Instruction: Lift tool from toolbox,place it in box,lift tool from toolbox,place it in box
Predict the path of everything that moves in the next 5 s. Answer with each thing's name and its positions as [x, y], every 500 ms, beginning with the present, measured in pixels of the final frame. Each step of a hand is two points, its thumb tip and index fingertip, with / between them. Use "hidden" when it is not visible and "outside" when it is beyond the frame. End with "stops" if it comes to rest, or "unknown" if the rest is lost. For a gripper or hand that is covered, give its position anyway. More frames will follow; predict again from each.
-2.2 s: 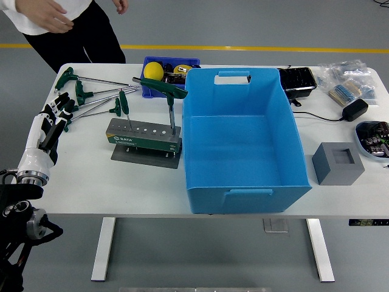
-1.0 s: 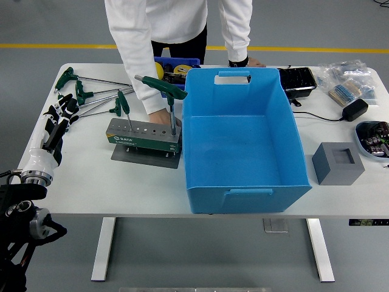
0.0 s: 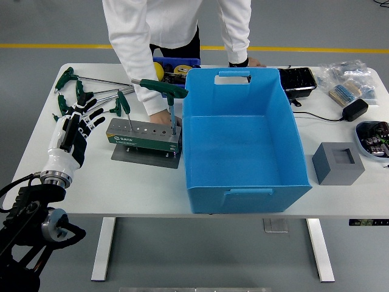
left robot hand: [83, 96]/[92, 94] [152, 108]/[145, 97] [201, 115]/[188, 72] [197, 113]/[188, 67] [188, 108]/[180, 65] [189, 108]/[180, 76] [190, 112]/[177, 85] [187, 112]/[170, 92] [183, 111]/[161, 98] [179, 109]/[155, 98] [179, 107]/[155, 99]
right robot hand: outside outside outside outside outside [356, 291]/[351, 287] [357, 291]/[350, 284] [356, 291]/[349, 281] [353, 291]/[348, 278] stops

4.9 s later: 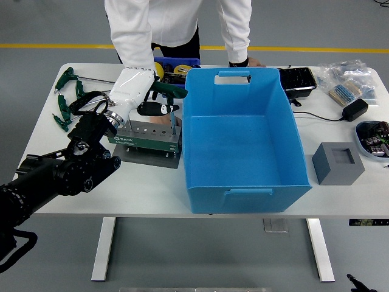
large green T-handle hex key: [166, 97] [170, 99] [176, 96] [176, 87] [180, 82] [177, 74] [185, 85] [189, 80] [187, 94] [187, 79] [196, 87]
small green T-handle hex key: [125, 107] [128, 108] [130, 108] [128, 109] [129, 113] [128, 102] [136, 106] [139, 103] [136, 113] [133, 103] [139, 104]
grey and green metal tool rack: [145, 142] [146, 144] [148, 143] [147, 141] [150, 138] [146, 130] [150, 131] [148, 129] [146, 139] [145, 130] [149, 129]
left robot hand: [179, 108]/[154, 99] [182, 105]/[158, 99] [187, 102]/[163, 93] [186, 92]/[162, 82] [189, 87]/[165, 76] [185, 79]/[160, 68] [194, 91]/[170, 78] [198, 84]/[173, 71] [194, 101]/[173, 88] [193, 85]/[171, 71] [203, 94]/[182, 78]
right robot hand: [352, 290]/[348, 276] [353, 291]/[348, 278] [355, 291]/[349, 280] [357, 291]/[350, 283] [356, 291]/[350, 285] [355, 291]/[349, 288] [354, 291]/[349, 289] [356, 291]/[349, 285] [356, 291]/[349, 285] [356, 291]/[350, 285] [354, 291]/[349, 288]
human hand on the left: [179, 123]/[169, 132] [179, 123]/[169, 133] [179, 124]/[169, 132] [177, 121]/[166, 128] [175, 113]/[163, 121] [165, 109]/[159, 117] [170, 114]/[164, 122] [170, 111]/[164, 119] [167, 121]/[160, 130] [164, 111]/[159, 119] [168, 113]/[166, 120]
human hand on the right: [248, 66]/[261, 68] [248, 66]/[261, 68] [248, 66]/[261, 68] [248, 66]/[261, 68] [248, 66]/[261, 68] [248, 66]/[261, 68] [248, 66]/[261, 68] [248, 66]/[261, 68] [248, 66]/[261, 68] [244, 63]/[256, 65] [179, 112]/[185, 114]

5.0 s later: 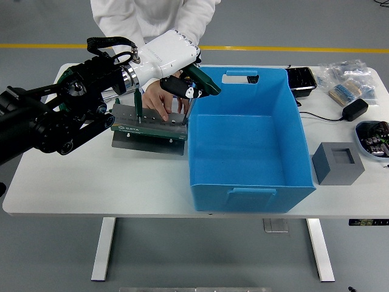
large green T-handle hex key: [196, 87] [193, 85] [189, 97] [189, 91] [201, 69] [234, 72] [243, 103] [236, 126] [240, 135] [251, 139] [251, 139]
small green T-handle hex key: [139, 104] [137, 105] [134, 117] [132, 116] [134, 115] [134, 114] hidden hidden hidden [131, 113] [131, 114]
grey and green metal tool rack: [149, 129] [148, 131] [151, 143] [151, 147] stops
left robot hand: [203, 94]/[182, 78] [199, 92]/[177, 77] [194, 104]/[174, 89] [193, 97]/[172, 81] [205, 75]/[182, 57] [238, 79]/[212, 58] [248, 108]/[224, 88] [249, 123]/[237, 101] [252, 114]/[252, 86] [215, 95]/[206, 62] [121, 79]/[109, 68]
human hand on the left: [168, 113]/[166, 120] [168, 114]/[164, 121] [168, 122]/[164, 131] [167, 124]/[164, 133] [164, 122]/[164, 132] [161, 117]/[165, 132] [161, 116]/[164, 132] [162, 115]/[164, 132] [162, 113]/[162, 128] [157, 118]/[151, 125] [154, 124]/[143, 129]
human hand on the right: [179, 112]/[185, 114] [173, 112]/[179, 114] [172, 115]/[177, 119] [187, 81]/[192, 88] [212, 25]/[218, 32] [202, 8]/[206, 11] [219, 11]/[222, 16] [243, 16]/[246, 22] outside [192, 3]/[196, 6] [200, 9]/[203, 13]

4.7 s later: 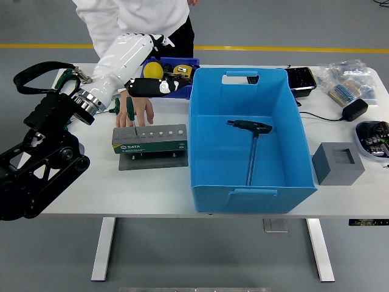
small green T-handle hex key: [131, 113] [131, 114] [130, 115] [130, 115] [130, 115] [130, 117] [128, 119] [129, 119] [133, 98] [146, 61] [190, 47]
left robot hand: [189, 83]/[174, 46] [76, 76]/[66, 83] [85, 95]/[91, 108] [92, 110]/[111, 127] [95, 112]/[120, 130] [102, 108]/[127, 127] [108, 105]/[131, 125] [113, 97]/[136, 118] [112, 69]/[139, 91] [115, 26]/[153, 48] [159, 6]/[201, 33]
human hand on the left: [151, 122]/[142, 127] [156, 126]/[144, 131] [157, 125]/[146, 131] [158, 125]/[147, 131] [159, 125]/[148, 132] [159, 127]/[149, 133] [158, 129]/[148, 134] [155, 129]/[146, 134] [140, 86]/[134, 96] [143, 34]/[143, 46] outside
human hand on the right: [189, 3]/[193, 6] [207, 13]/[210, 18] [206, 17]/[209, 21] [207, 21]/[210, 26] [216, 41]/[224, 45] [229, 66]/[243, 68] [230, 66]/[243, 68] [229, 66]/[243, 67] [195, 16]/[201, 18] outside outside

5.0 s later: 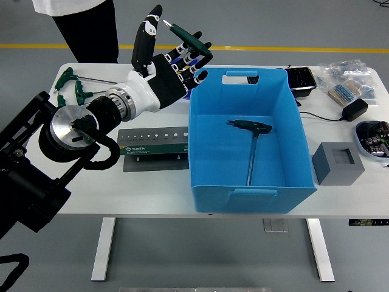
small green T-handle hex key: [190, 47] [225, 89] [252, 127] [245, 135] [226, 123] [241, 172] [244, 183] stops
left robot hand: [159, 6]/[201, 33] [204, 49]/[237, 79] [247, 92]/[261, 119] [254, 108]/[247, 126] [237, 90]/[223, 112] [272, 70]/[257, 94] [223, 13]/[249, 23] [106, 22]/[144, 29] [49, 47]/[84, 54] [89, 61]/[113, 68] [85, 59]/[109, 65]

